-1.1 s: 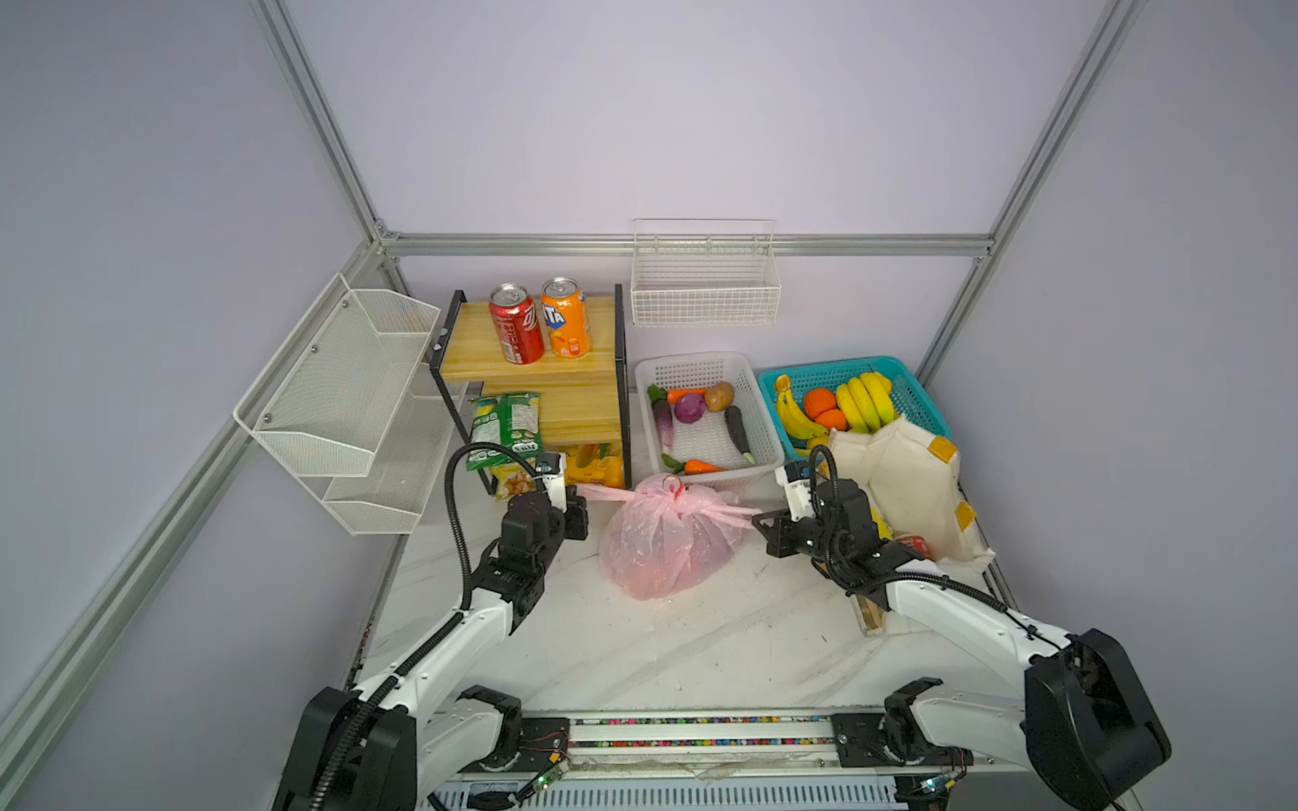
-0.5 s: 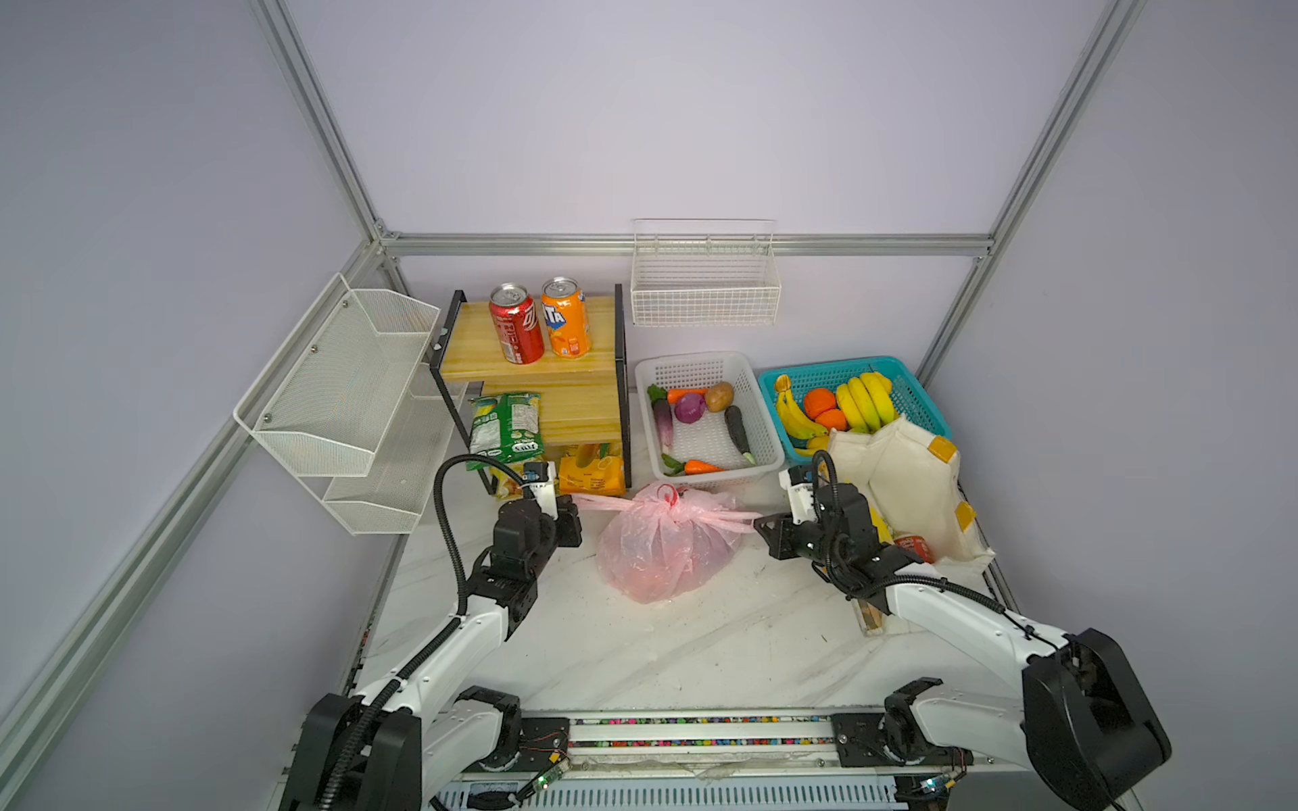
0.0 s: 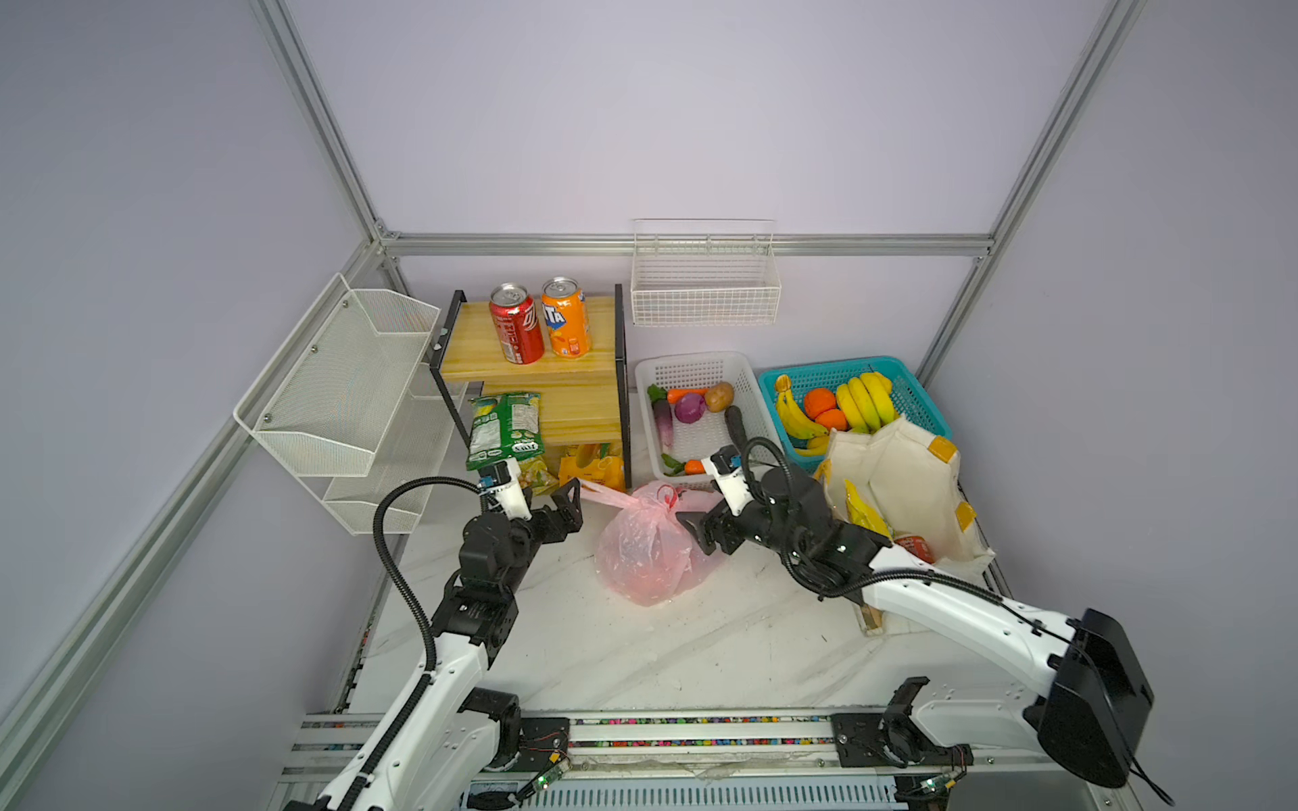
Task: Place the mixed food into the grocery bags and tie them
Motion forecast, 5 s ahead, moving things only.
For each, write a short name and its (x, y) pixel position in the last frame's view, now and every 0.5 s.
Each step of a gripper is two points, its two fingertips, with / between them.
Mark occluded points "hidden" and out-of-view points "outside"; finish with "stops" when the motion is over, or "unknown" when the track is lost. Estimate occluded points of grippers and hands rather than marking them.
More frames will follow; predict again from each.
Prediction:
pink plastic bag: (657, 543) (657, 544) (657, 545) (658, 542) (689, 508) (798, 445) (890, 450) (886, 485) (886, 495) (878, 497) (876, 497)
robot's left gripper: (532, 488)/(577, 481) (526, 509)/(572, 497) (529, 514)/(575, 503) (532, 514)/(577, 504) (547, 493)/(592, 488) (572, 495)/(615, 496) (576, 493)/(618, 496) (576, 493)/(618, 495) (676, 519)/(710, 528) (790, 506)/(821, 510) (817, 508)/(827, 508)
robot's right gripper: (681, 514)/(715, 484) (650, 535)/(675, 495) (646, 516)/(673, 475) (646, 536)/(657, 518) (688, 494)/(690, 493) (844, 408)/(847, 408) (918, 428)/(921, 428) (922, 469)/(925, 470) (930, 480)/(933, 480) (906, 479)/(908, 480) (897, 478)/(900, 479)

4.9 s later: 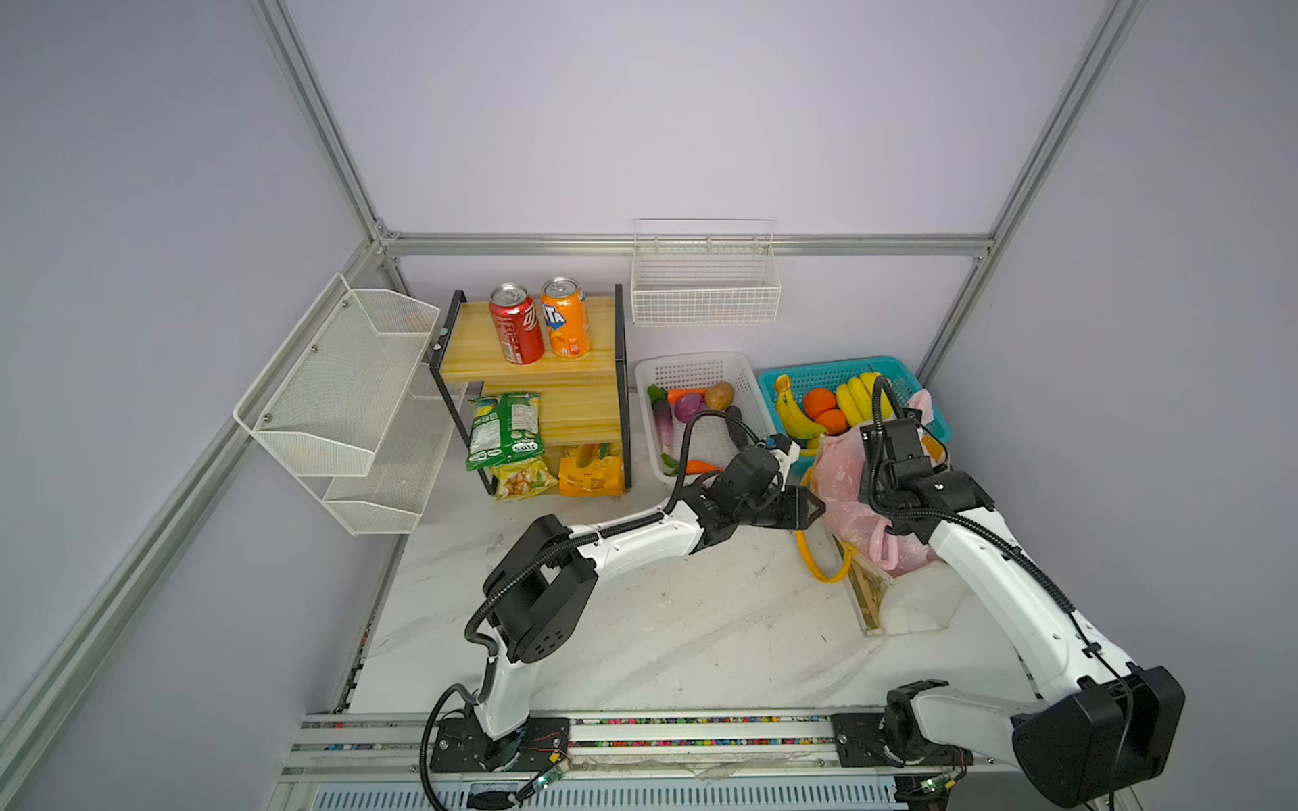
pink plastic bag: (876, 497) (874, 499) (805, 507) (794, 509) (783, 511) (780, 525) stops
white tote bag with yellow handles: (890, 539) (886, 541) (817, 554) (801, 554) (785, 554) stops
robot's left gripper: (811, 508)/(826, 508) (821, 507)/(822, 507) (754, 521)/(755, 521) (727, 516)/(728, 516) (727, 517)/(727, 517) (725, 519)/(726, 519) (724, 519)/(725, 519) (699, 504)/(727, 507) (535, 475)/(593, 473) (475, 512)/(528, 501) (496, 510)/(544, 507)
robot's right gripper: (897, 479)/(900, 479) (899, 479)/(902, 479) (824, 492)/(826, 492) (792, 528)/(794, 528) (778, 477)/(803, 473) (755, 509)/(774, 505) (749, 479)/(796, 469) (831, 411)/(888, 418) (876, 457)/(927, 474) (858, 478)/(906, 492) (842, 475)/(889, 485)

